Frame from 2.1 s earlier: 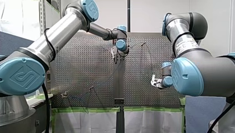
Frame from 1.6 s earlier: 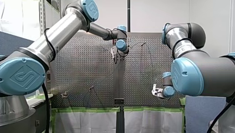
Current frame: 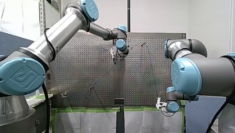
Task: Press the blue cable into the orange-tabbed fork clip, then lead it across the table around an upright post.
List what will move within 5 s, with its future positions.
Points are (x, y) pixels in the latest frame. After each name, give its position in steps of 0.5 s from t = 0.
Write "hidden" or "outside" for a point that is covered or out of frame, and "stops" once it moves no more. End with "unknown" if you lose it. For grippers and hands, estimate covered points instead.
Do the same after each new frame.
robot's left gripper: (126, 52) (128, 53) (128, 47) (133, 45) (137, 43) (142, 38) (140, 40) (138, 40) (137, 40) (135, 40) (134, 40)

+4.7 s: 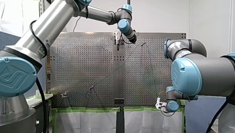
robot's left gripper: (134, 40) (134, 40) (135, 39) (132, 34) (124, 30) (117, 24) (114, 22) (115, 36) (114, 42) (113, 46) (110, 53)

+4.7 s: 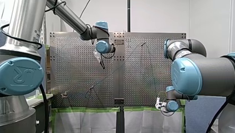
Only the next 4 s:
robot's left gripper: (113, 48) (107, 57) (104, 65) (103, 71) (101, 74) stops

